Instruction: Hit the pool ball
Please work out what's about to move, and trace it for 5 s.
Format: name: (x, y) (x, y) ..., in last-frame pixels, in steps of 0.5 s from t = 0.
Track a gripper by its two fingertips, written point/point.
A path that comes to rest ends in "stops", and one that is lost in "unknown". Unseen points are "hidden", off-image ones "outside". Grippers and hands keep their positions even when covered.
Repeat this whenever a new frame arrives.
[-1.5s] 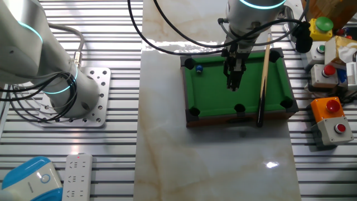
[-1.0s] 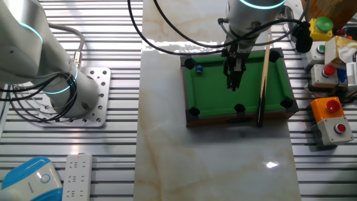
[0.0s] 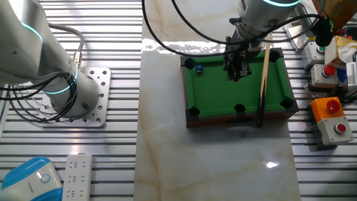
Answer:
gripper: (226, 66)/(231, 82) (227, 74)/(228, 75) (228, 75)/(228, 75) (228, 75)/(228, 75) (229, 77)/(229, 77) (251, 96)/(251, 96) (270, 112)/(270, 112) (276, 111)/(276, 111) (281, 103)/(281, 103) (280, 107)/(280, 107) (276, 110)/(284, 111)

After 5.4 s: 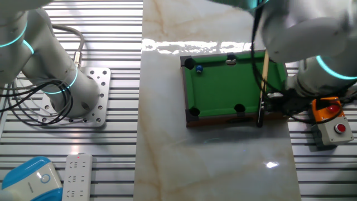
wooden cue stick with black handle: (264, 82) (264, 82) (264, 82) (264, 82) (264, 82) (262, 85) (264, 95) (265, 100) (265, 105) (267, 104) (263, 102)
gripper: (267, 113)/(280, 114) (259, 114)/(276, 116) (254, 116)/(272, 118) (253, 117)/(271, 118) (259, 118)/(267, 118) (266, 122)/(272, 121) (274, 132)/(279, 131) (281, 135)/(286, 132) (299, 142)/(303, 139) (301, 137)/(304, 133) (300, 132)/(302, 129)

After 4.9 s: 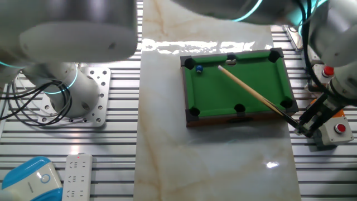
wooden cue stick with black handle: (264, 101) (259, 105) (260, 105) (262, 104) (262, 104) (261, 104) (259, 104) (258, 104) (249, 102) (240, 100) (240, 98)
blue pool ball: (199, 69) (199, 69) (199, 69) (199, 69) (199, 69) (199, 69) (199, 69) (198, 69) (194, 66) (190, 64) hidden
gripper: (299, 132)/(302, 129) (299, 134)/(301, 129) (300, 134)/(302, 129) (300, 134)/(303, 130) (299, 134)/(301, 130) (299, 134)/(302, 130) (298, 134)/(301, 130) (298, 134)/(301, 130) (294, 133)/(297, 129) (274, 130)/(277, 126) (278, 124)/(281, 121)

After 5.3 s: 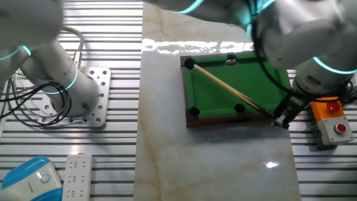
wooden cue stick with black handle: (240, 96) (244, 96) (258, 95) (263, 97) (279, 93) (281, 87) (279, 82) (268, 82) stops
gripper: (277, 124)/(280, 120) (279, 125)/(282, 121) (298, 128)/(301, 124) (298, 131)/(301, 127) (297, 128)/(302, 127) (294, 120)/(299, 120) (278, 120)/(283, 120) (273, 120)/(278, 120) (271, 119)/(276, 118) (267, 119)/(279, 118) (268, 115)/(287, 116)

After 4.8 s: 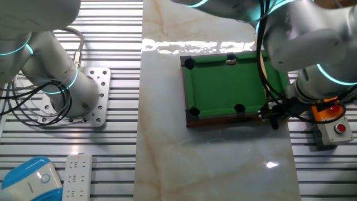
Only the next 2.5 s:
gripper: (266, 119)/(283, 117) (270, 112)/(289, 115) (260, 102)/(277, 113) (240, 86)/(250, 103) (231, 75)/(232, 87) (228, 71)/(228, 83)

